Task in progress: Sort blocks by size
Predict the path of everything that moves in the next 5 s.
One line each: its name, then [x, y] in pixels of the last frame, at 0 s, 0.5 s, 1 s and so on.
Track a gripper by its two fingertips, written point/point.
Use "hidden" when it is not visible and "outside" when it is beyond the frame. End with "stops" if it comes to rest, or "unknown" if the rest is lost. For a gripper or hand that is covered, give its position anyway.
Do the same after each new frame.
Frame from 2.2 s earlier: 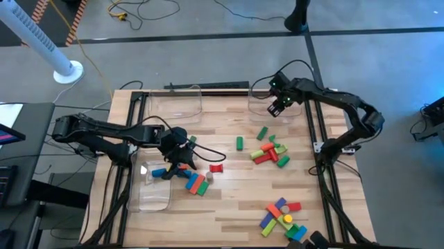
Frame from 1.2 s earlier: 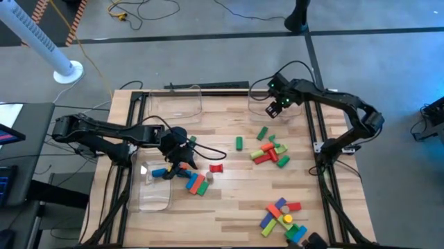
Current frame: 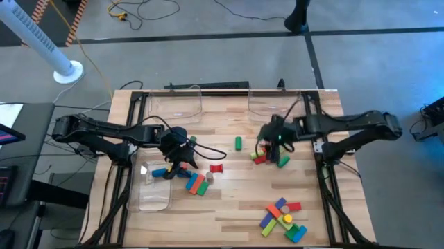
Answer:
long purple block: [267, 220] [267, 220] [267, 220] [267, 220] [267, 220] [266, 221] hidden [257, 207] [257, 207] [254, 206] [245, 203]
robot's left gripper: [197, 169]/[192, 177] [199, 168]/[194, 176] [199, 168]/[194, 176] [201, 167]/[196, 176] [204, 168]/[198, 176] [206, 179]/[201, 186] stops
robot's right gripper: [260, 147]/[261, 137] [257, 178]/[257, 167] [260, 199]/[259, 188] [266, 214]/[264, 203] [269, 221]/[266, 210] [269, 219]/[266, 210] [258, 207]/[256, 198] [263, 208]/[260, 197] [263, 207]/[261, 196] [262, 206]/[260, 199] [256, 207]/[255, 201]

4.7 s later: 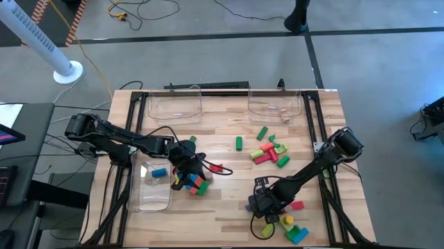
long purple block: [253, 205] [240, 202] [227, 197] [218, 193] [217, 190] [218, 189] [218, 186] [212, 153] hidden hidden hidden
robot's left gripper: [206, 181]/[200, 189] [209, 182]/[203, 190] [217, 183]/[212, 191] [217, 188]/[214, 192] [217, 189]/[214, 193] [216, 191]/[214, 193] [216, 187]/[215, 188] [210, 153]/[209, 155] [185, 108]/[186, 111] [173, 108]/[174, 111] [175, 105]/[178, 111]
robot's right gripper: [260, 207]/[259, 200] [251, 205]/[250, 198] [235, 201]/[233, 194] [228, 194]/[226, 186] [227, 192]/[225, 185] [226, 192]/[225, 185] [229, 191]/[227, 180] [239, 186]/[239, 173] [246, 191]/[246, 180] stops

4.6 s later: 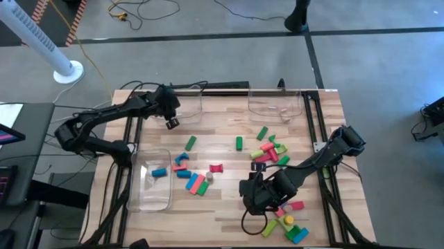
robot's left gripper: [174, 109]/[175, 112] [176, 103]/[179, 109] [181, 107]/[183, 114] [188, 129]/[188, 138] [187, 153]/[183, 161] [185, 169]/[181, 177] [192, 172]/[188, 180] [200, 175]/[196, 183] [201, 177]/[197, 185] [203, 182]/[198, 190] [204, 182]/[199, 190]
robot's right gripper: [247, 192]/[247, 181] [246, 191]/[247, 180] [246, 191]/[247, 180] [247, 186]/[248, 175] [249, 179]/[250, 169] [250, 179]/[251, 168] [250, 179]/[251, 168] [251, 183]/[252, 172] [255, 188]/[256, 177] [271, 204]/[272, 193] [286, 212]/[291, 202]

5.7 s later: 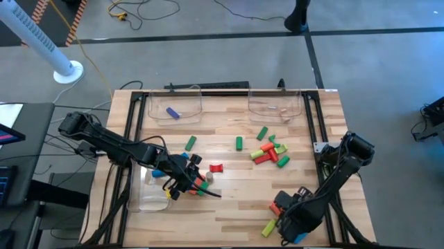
plain wooden cylinder: hidden hidden hidden hidden hidden [253, 187] [243, 185] [226, 182] [219, 177] stops
robot's left gripper: [205, 182]/[200, 190] [205, 182]/[200, 190] [205, 182]/[200, 190] [205, 182]/[200, 190] [209, 182]/[204, 190] [214, 179]/[210, 187] [216, 174]/[212, 184] [217, 170]/[214, 179] [220, 173]/[216, 182] [226, 175]/[222, 184] [225, 175]/[222, 183]
robot's right gripper: [286, 212]/[293, 202] [286, 212]/[292, 203] [286, 212]/[291, 205] [286, 211]/[291, 205] [283, 207]/[288, 201] [265, 192]/[268, 185] [243, 186]/[244, 178] [229, 185]/[229, 176] [224, 179]/[224, 171] stops

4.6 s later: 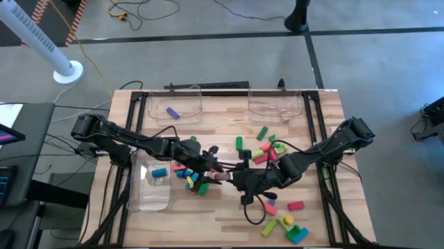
plain wooden cylinder: [221, 176] [222, 175] [220, 174] [205, 171] [180, 165] hidden [155, 197] [155, 197] [156, 198] [157, 199] [156, 203]
robot's left gripper: [226, 176]/[222, 184] [225, 175]/[222, 182] [224, 176]/[221, 182] [208, 170]/[206, 176] [176, 161]/[175, 168] [154, 162]/[154, 168] [154, 171]/[155, 177] [156, 174]/[156, 180] [156, 173]/[156, 181] [159, 172]/[159, 181] [161, 170]/[161, 179]
robot's right gripper: [227, 179]/[227, 171] [227, 178]/[227, 170] [227, 179]/[227, 169] [232, 178]/[233, 165] [237, 176]/[239, 164] [238, 177]/[239, 165] stops

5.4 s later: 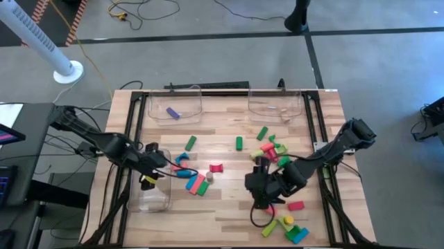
red rectangular block: [262, 159] [262, 159] [262, 159] [262, 159] [262, 159] [262, 159] [262, 160] [263, 164] [261, 165] [253, 169] [244, 175]
robot's left gripper: [166, 166]/[165, 176] [178, 161]/[177, 172] [183, 165]/[181, 175] [189, 168]/[186, 178] [191, 165]/[188, 175] [191, 165]/[188, 175] [191, 165]/[189, 175] [192, 165]/[189, 175] [192, 163]/[190, 174] [197, 161]/[194, 171] [213, 164]/[210, 173]
robot's right gripper: [248, 189]/[249, 176] [259, 195]/[261, 183] [264, 172]/[266, 162] [268, 167]/[269, 158] [265, 161]/[266, 153] [264, 160]/[264, 151] [265, 168]/[265, 159] [264, 167]/[265, 162] [264, 169]/[265, 164] [256, 173]/[256, 167] [247, 179]/[247, 173]

